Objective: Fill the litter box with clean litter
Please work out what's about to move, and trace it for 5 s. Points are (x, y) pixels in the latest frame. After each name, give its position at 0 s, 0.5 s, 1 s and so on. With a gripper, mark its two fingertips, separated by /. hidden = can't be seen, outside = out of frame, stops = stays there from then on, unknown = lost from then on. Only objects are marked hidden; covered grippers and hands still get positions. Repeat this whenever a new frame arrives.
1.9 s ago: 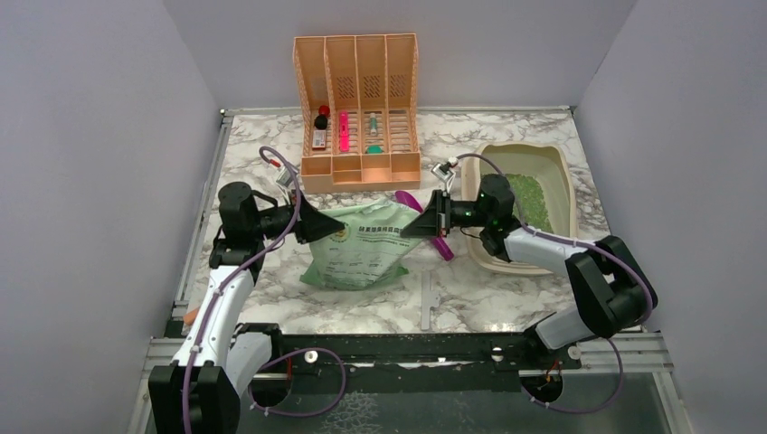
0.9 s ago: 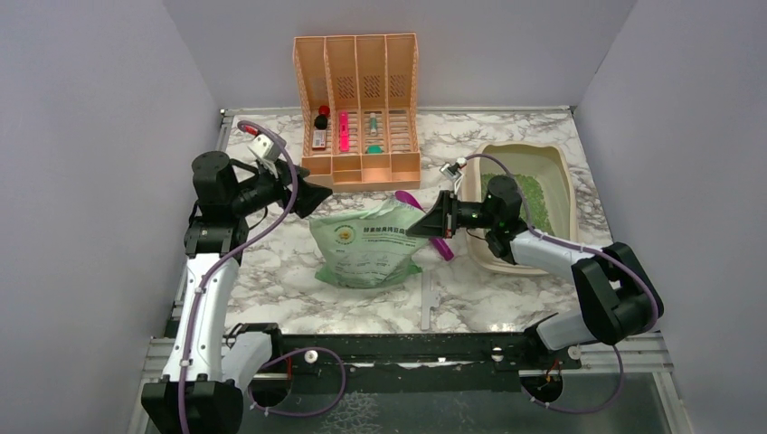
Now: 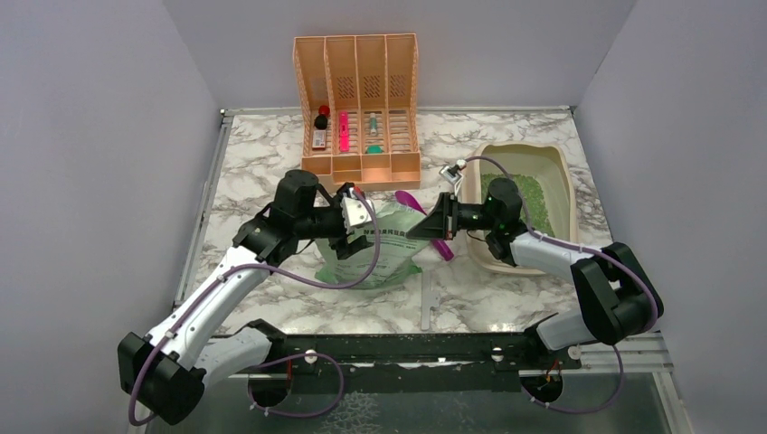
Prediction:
green litter bag: (368, 246) (369, 248) (369, 250) (369, 251) (369, 249) (369, 247) (370, 250) (370, 255) (371, 259) stops
robot's left gripper: (366, 210)/(374, 243) (367, 226)/(370, 238) (369, 229)/(372, 241) (366, 224)/(370, 235) (354, 204)/(369, 238) (353, 209)/(365, 250) (365, 221)/(368, 262) (362, 205)/(370, 244) (380, 226)/(383, 253) (380, 247)/(380, 248) (379, 250)/(379, 251)
robot's right gripper: (407, 235)/(407, 235) (408, 238)/(408, 238) (398, 237)/(396, 225) (399, 243)/(398, 233) (394, 231)/(394, 231) (392, 230)/(392, 230) (395, 236)/(395, 236) (399, 242)/(399, 242) (403, 247)/(403, 247) (403, 249)/(403, 246) (390, 246)/(389, 244)

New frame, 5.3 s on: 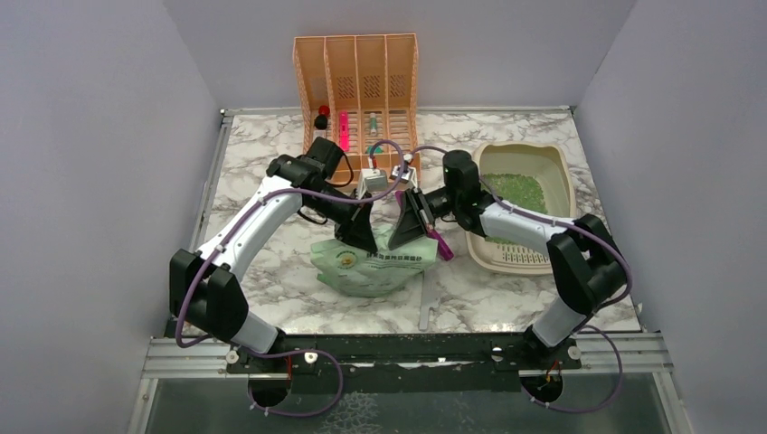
robot's left gripper: (377, 248)/(378, 250) (374, 249)/(374, 250) (375, 254)/(375, 254) (375, 242)/(375, 242) (358, 223)/(362, 229) (344, 211)/(352, 242) (368, 222)/(368, 256) (362, 236)/(362, 263) (362, 248)/(361, 265) stops
robot's right gripper: (389, 247)/(389, 247) (387, 250)/(387, 250) (385, 246)/(385, 249) (379, 245)/(379, 250) (377, 248)/(377, 248) (376, 241)/(376, 241) (375, 239)/(375, 239) (375, 239)/(375, 239) (385, 209)/(387, 215) (423, 229)/(424, 203) (402, 272)/(393, 241)

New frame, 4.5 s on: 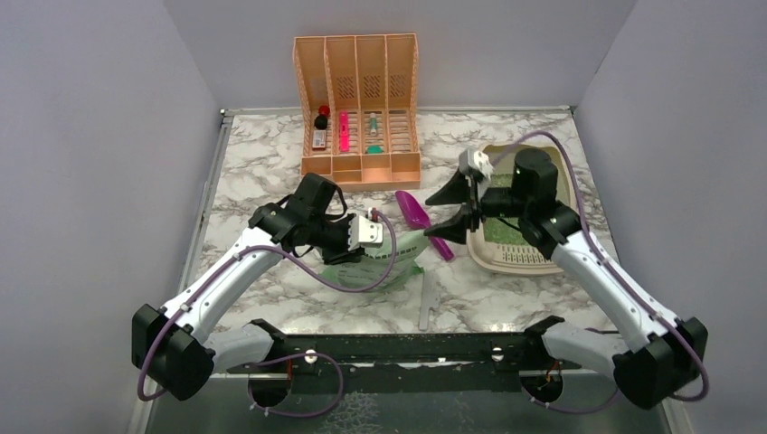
green litter bag: (373, 259) (372, 259) (372, 259) (374, 259) (375, 261) (375, 260) (373, 259) (372, 256) (370, 248) stops
robot's left gripper: (361, 250)/(360, 260) (359, 248)/(360, 259) (355, 242)/(357, 258) (367, 235)/(369, 256) (365, 251)/(365, 252) (365, 250)/(365, 250) (360, 246)/(360, 247) (358, 247)/(358, 247) (358, 223)/(364, 245) (354, 205)/(366, 235) (351, 182)/(371, 215)
robot's right gripper: (424, 231)/(424, 203) (402, 272)/(393, 241) (410, 246)/(410, 244) (414, 246)/(414, 246) (414, 246)/(413, 228) (386, 250)/(386, 241) (416, 236)/(416, 236) (428, 234)/(429, 230) (435, 222)/(458, 206) (435, 255)/(454, 254) (426, 289)/(442, 289)

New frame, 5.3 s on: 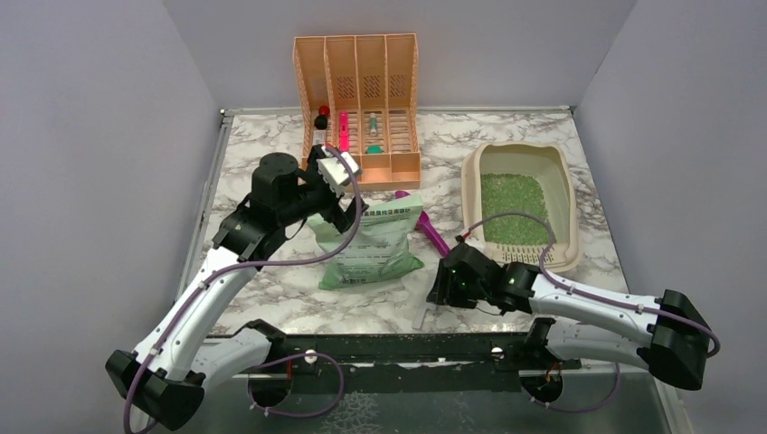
grey bag clip: (425, 300) (426, 300) (427, 301) (438, 281) (449, 258) (430, 208) (427, 207) (423, 204) (415, 198) stops
robot's left gripper: (344, 172)/(369, 205) (342, 168)/(370, 200) (344, 169)/(371, 202) (349, 173)/(375, 204) (358, 165)/(385, 190) (398, 166)/(425, 186) (406, 169)/(432, 181) (419, 168)/(425, 171) (411, 168)/(417, 170) stops
robot's right gripper: (429, 297)/(445, 299) (434, 303)/(442, 306) (432, 299)/(432, 299) (450, 298)/(450, 298) (456, 262)/(456, 262) (436, 213)/(436, 213) (430, 204)/(430, 204) (426, 204)/(427, 204) (416, 203)/(447, 190) (404, 203)/(427, 193) (408, 201)/(422, 193)

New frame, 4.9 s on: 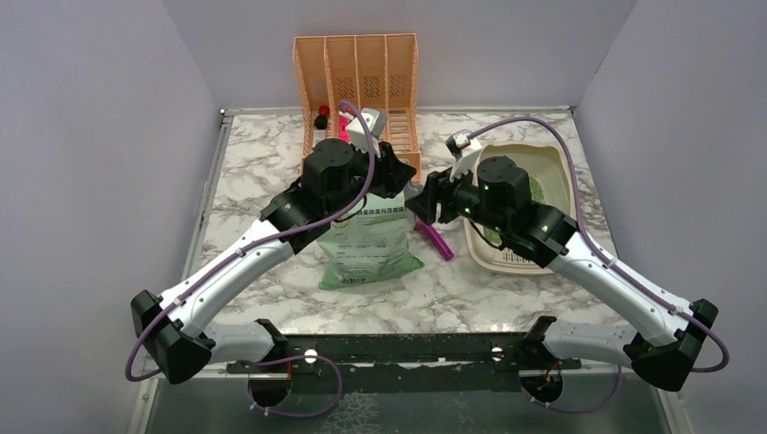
grey bag clip: (412, 194) (412, 192) (415, 188) (419, 183) (421, 182) (423, 188) (425, 191) (418, 193) (407, 194) (396, 195) (386, 196)
robot's left gripper: (408, 167)/(414, 169) (390, 164)/(423, 174) (354, 180)/(375, 212) (354, 204)/(362, 241) (355, 208)/(360, 241) (349, 185)/(360, 222) (354, 202)/(361, 236) (362, 227)/(363, 234) (355, 219)/(362, 240) (342, 229)/(346, 235) (337, 235)/(337, 235)
robot's right gripper: (407, 201)/(423, 193) (416, 196)/(416, 196) (448, 176)/(448, 176) (436, 180)/(436, 179) (434, 184)/(434, 183) (435, 191)/(435, 190) (438, 195)/(438, 194) (433, 197)/(433, 196) (421, 195)/(421, 194) (410, 197)/(410, 196) (392, 198)/(392, 197)

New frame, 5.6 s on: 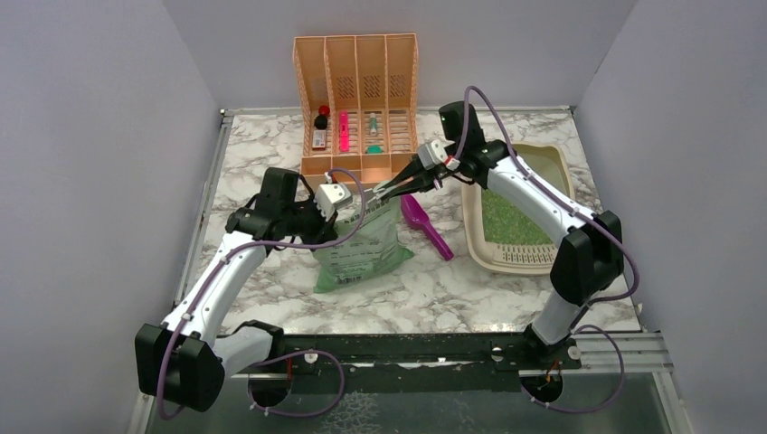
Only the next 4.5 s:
grey bag clip: (373, 197) (370, 199) (367, 201) (371, 201) (391, 201) (411, 201) (427, 204) (428, 221) (429, 230) (429, 233)
robot's left gripper: (337, 234)/(337, 234) (337, 234)/(337, 234) (337, 234)/(337, 234) (335, 232)/(335, 232) (334, 230)/(334, 231) (330, 190)/(348, 220) (349, 174)/(364, 208) (365, 189)/(376, 217) (367, 198)/(374, 215) (339, 187)/(356, 210)
robot's right gripper: (379, 195)/(379, 195) (375, 198)/(375, 197) (371, 203)/(370, 202) (378, 197)/(378, 196) (387, 186)/(386, 185) (418, 173)/(418, 172) (441, 209)/(441, 208) (441, 223)/(441, 222) (443, 237)/(443, 236) (442, 239)/(442, 238)

